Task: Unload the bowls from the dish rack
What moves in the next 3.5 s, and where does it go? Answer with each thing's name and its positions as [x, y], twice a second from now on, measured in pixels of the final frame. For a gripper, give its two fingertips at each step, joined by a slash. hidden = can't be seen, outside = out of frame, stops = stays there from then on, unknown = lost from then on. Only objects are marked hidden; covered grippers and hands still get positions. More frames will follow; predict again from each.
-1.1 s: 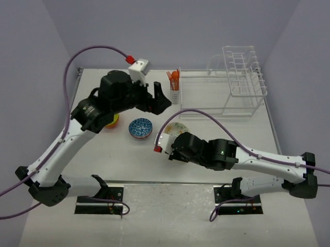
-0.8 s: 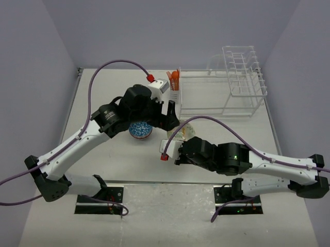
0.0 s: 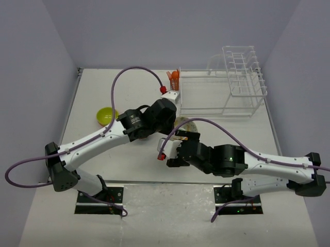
cream floral bowl: [184, 129] [181, 141] [183, 145] stops
robot's left gripper: [173, 126]/[173, 126] [171, 137]/[171, 137] [175, 140]/[175, 140] [173, 142]/[175, 142] [169, 138]/[179, 140] [148, 128]/[167, 129] [70, 111]/[89, 100] [71, 123]/[93, 117]
robot's right gripper: [177, 150]/[182, 133] [206, 144]/[222, 125] [204, 151]/[217, 131] [205, 154]/[216, 133] [204, 154]/[216, 133] [209, 137]/[227, 125] [236, 114]/[258, 117] [252, 129]/[275, 132]

